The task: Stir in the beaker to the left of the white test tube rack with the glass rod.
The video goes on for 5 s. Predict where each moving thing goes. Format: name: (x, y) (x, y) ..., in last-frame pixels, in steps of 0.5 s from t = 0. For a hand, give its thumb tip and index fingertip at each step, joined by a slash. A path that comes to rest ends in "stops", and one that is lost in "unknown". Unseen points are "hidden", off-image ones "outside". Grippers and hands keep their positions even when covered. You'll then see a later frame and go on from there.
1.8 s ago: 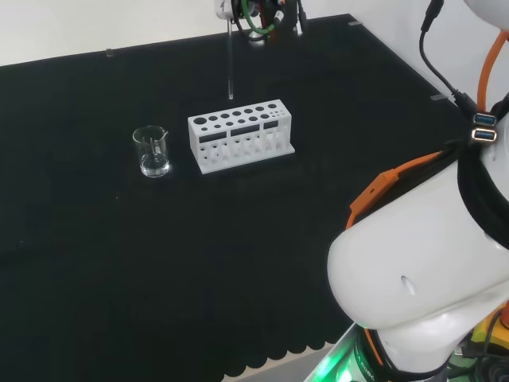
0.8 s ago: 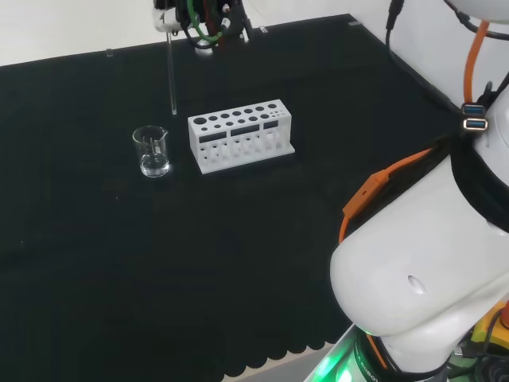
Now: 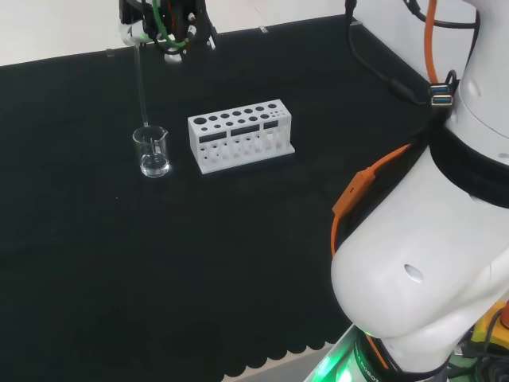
glass rod: (140, 80) (140, 86) (148, 91) (152, 99) (153, 107) (150, 111) (146, 113) (149, 110) (150, 108) (139, 121) (135, 116)
five-fingered robot hand: (140, 40)/(131, 41) (140, 46)/(132, 48) (148, 51)/(140, 53) (151, 58)/(143, 61) (153, 66)/(145, 70) (150, 69)/(142, 73) (146, 72)/(138, 76) (147, 68)/(140, 72) (149, 66)/(142, 71) (136, 80)/(129, 85) (134, 75)/(126, 79)

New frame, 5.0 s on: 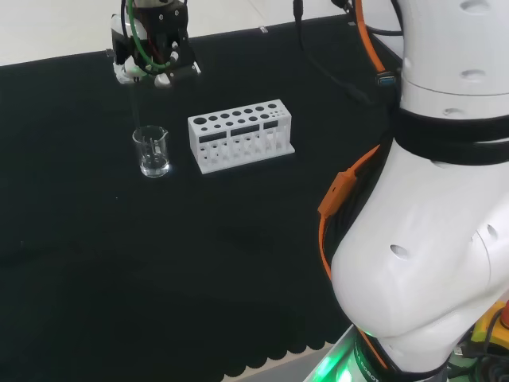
glass rod: (135, 116) (146, 107) (150, 114) (146, 112) (143, 107) (154, 110) (145, 112) (137, 113) (144, 112) stops
five-fingered robot hand: (134, 75)/(126, 79) (146, 66)/(139, 70) (150, 72)/(143, 77) (145, 70)/(138, 75) (143, 64)/(136, 69) (154, 67)/(147, 72) (145, 70)/(138, 75) (135, 71)/(128, 76) (142, 70)/(135, 75) stops

